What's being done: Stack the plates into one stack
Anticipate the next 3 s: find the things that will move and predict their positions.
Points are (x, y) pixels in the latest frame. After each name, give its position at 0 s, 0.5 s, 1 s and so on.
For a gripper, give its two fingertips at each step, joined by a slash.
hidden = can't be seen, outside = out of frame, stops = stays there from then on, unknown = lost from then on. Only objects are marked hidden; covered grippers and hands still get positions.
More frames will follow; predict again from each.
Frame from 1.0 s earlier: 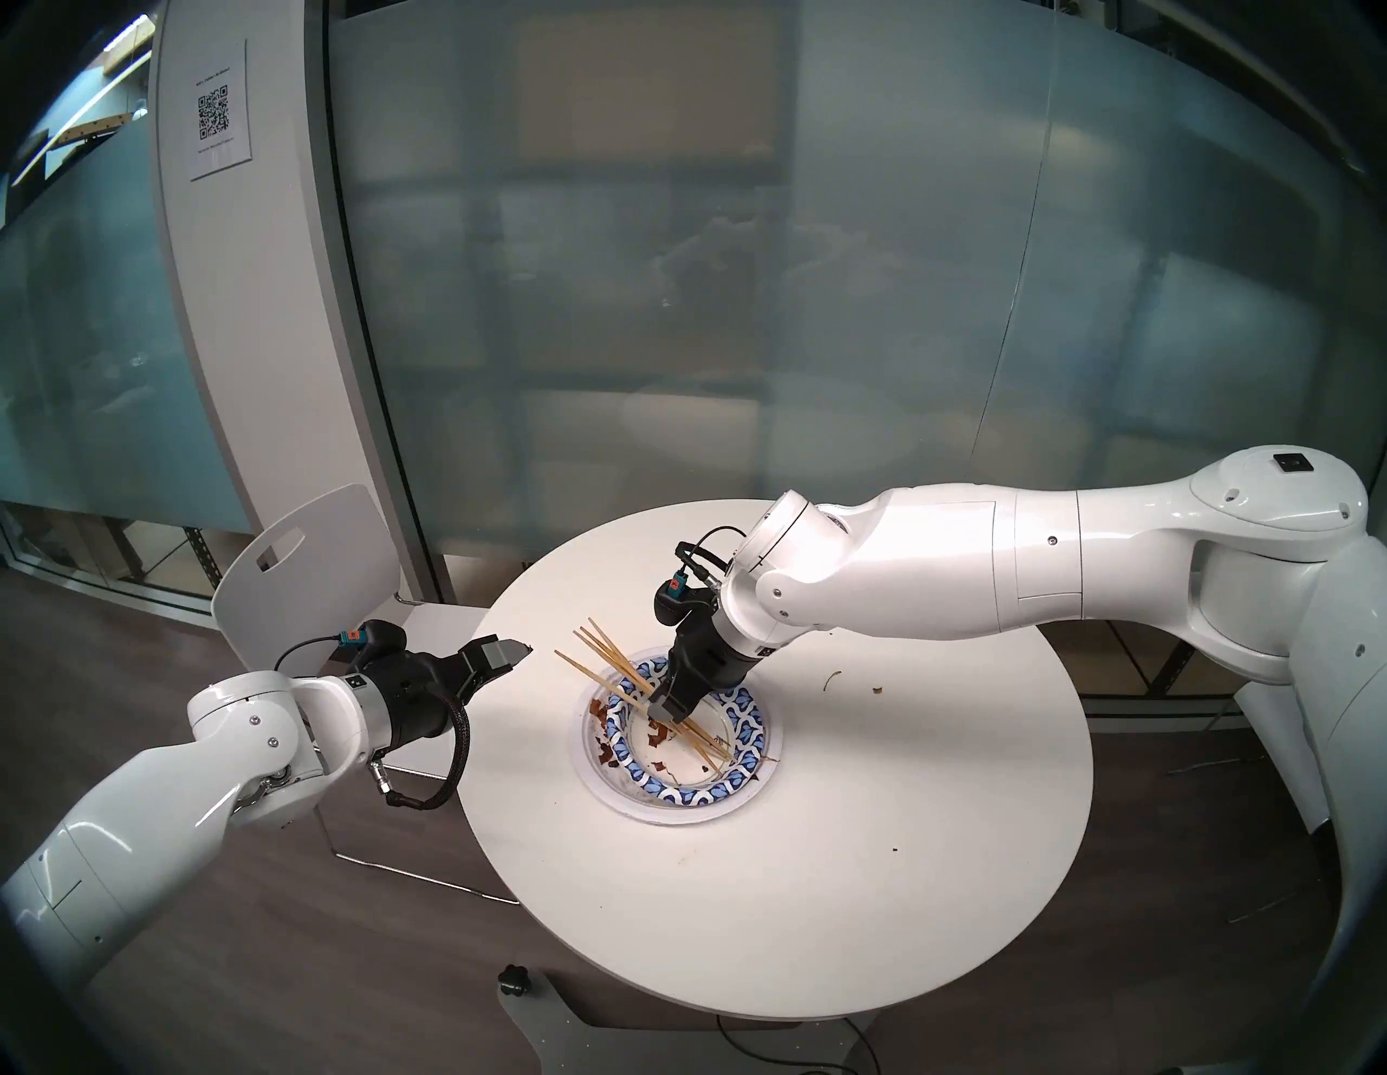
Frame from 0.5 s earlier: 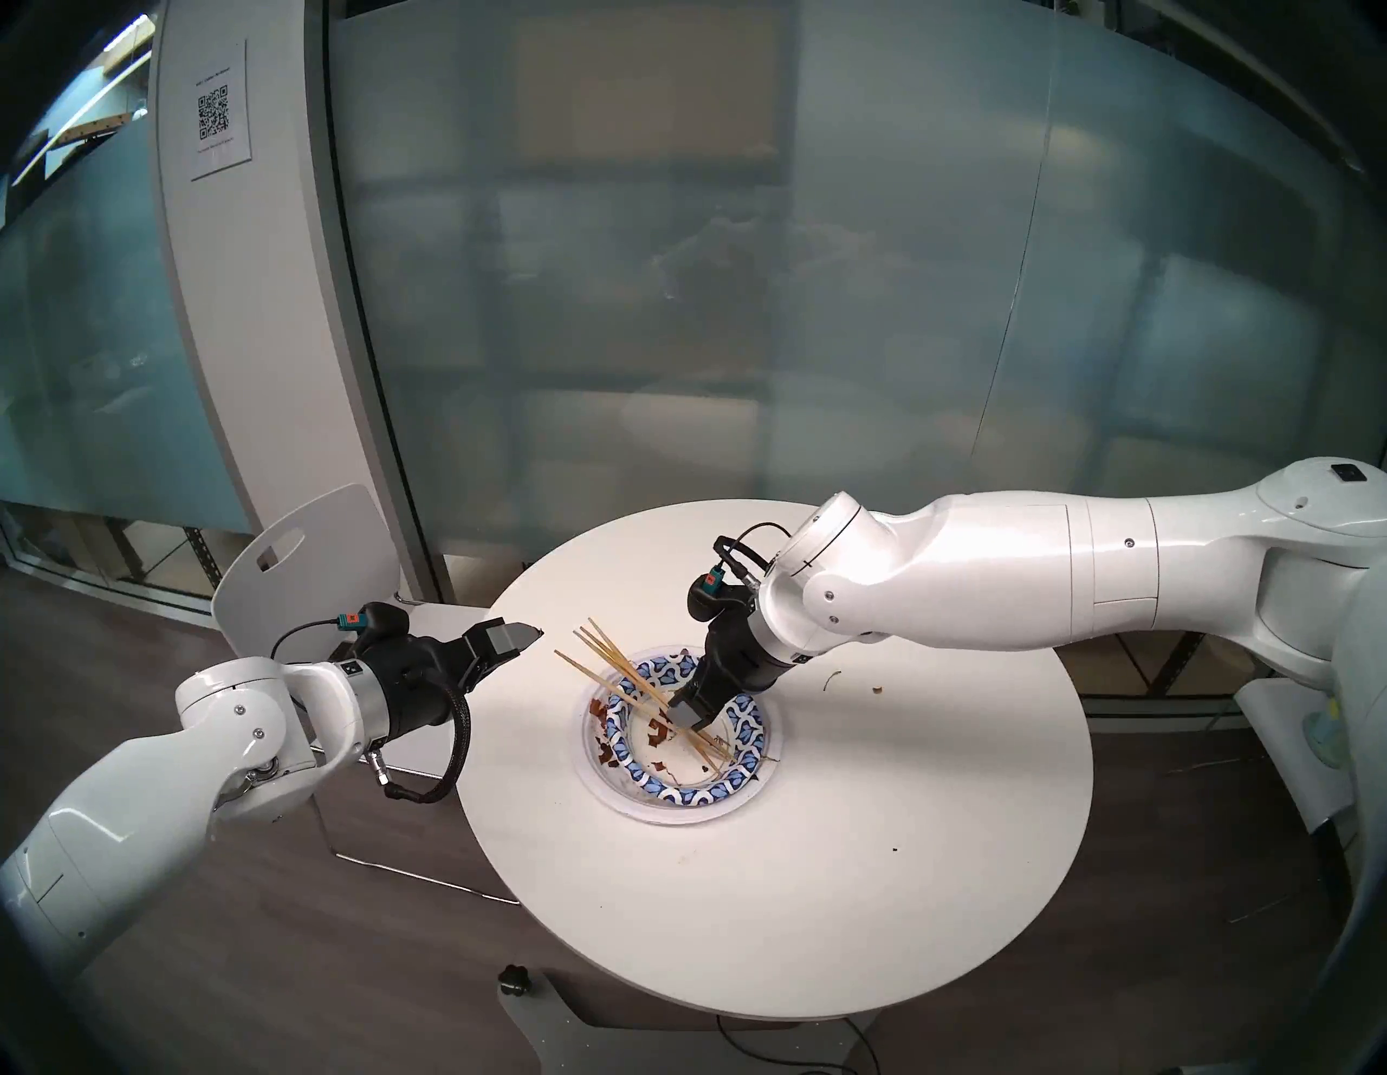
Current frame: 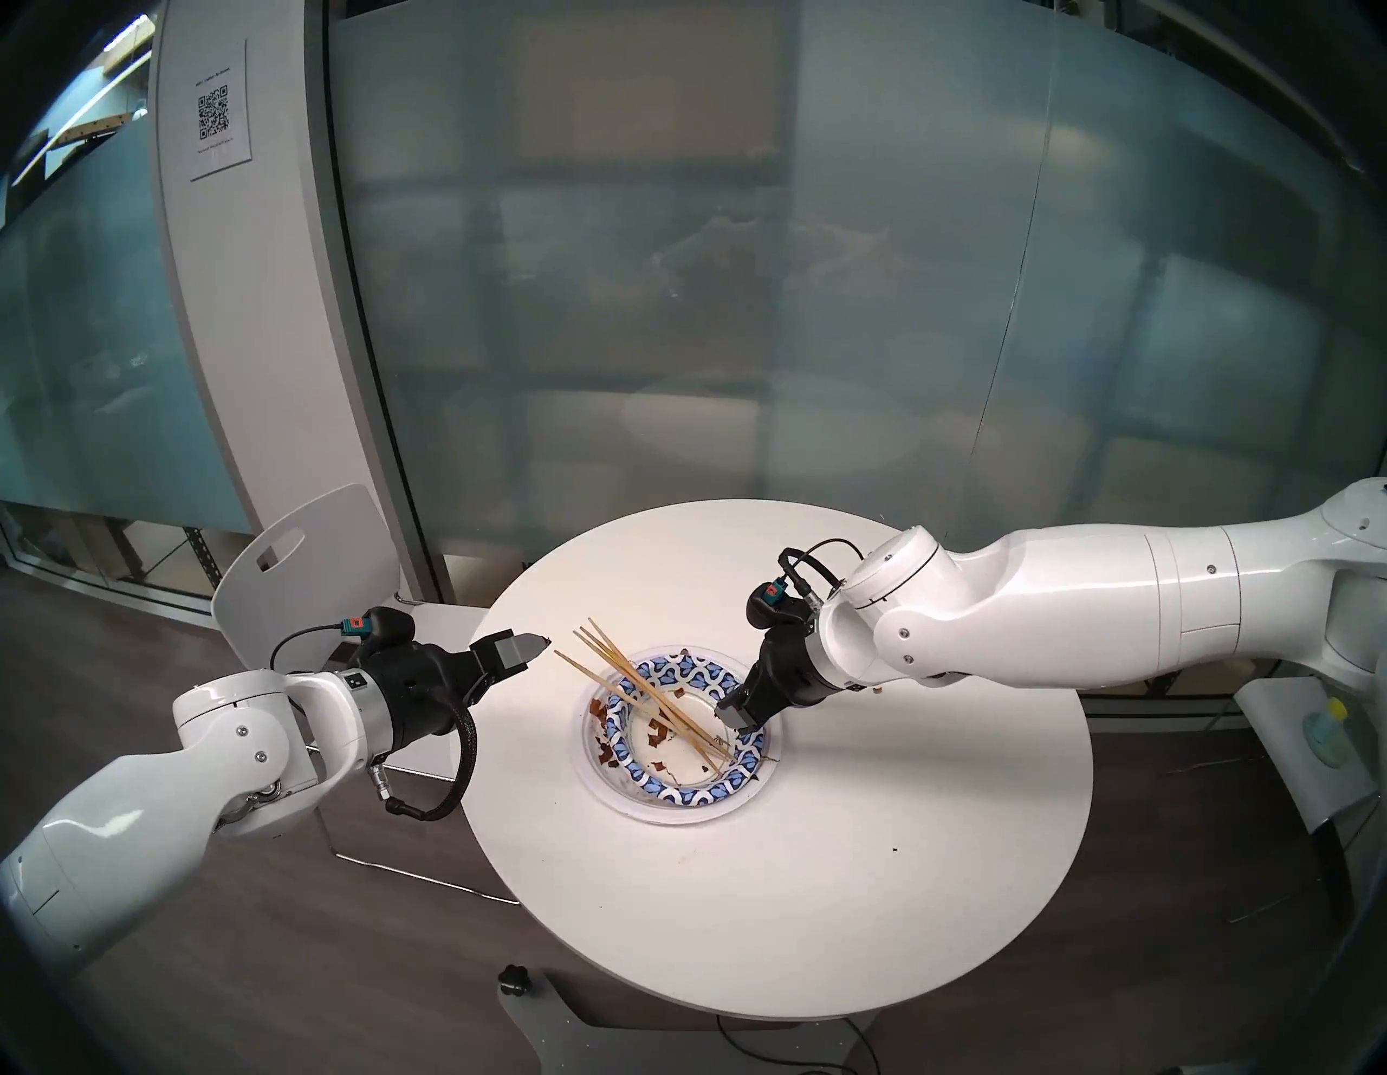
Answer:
robot's left gripper: (501, 664)/(545, 639) (490, 652)/(538, 635) (491, 640)/(540, 627) (494, 636)/(544, 624) stops
robot's right gripper: (760, 670)/(720, 711) (810, 653)/(762, 691) (868, 649)/(812, 682) (897, 649)/(837, 679) stops

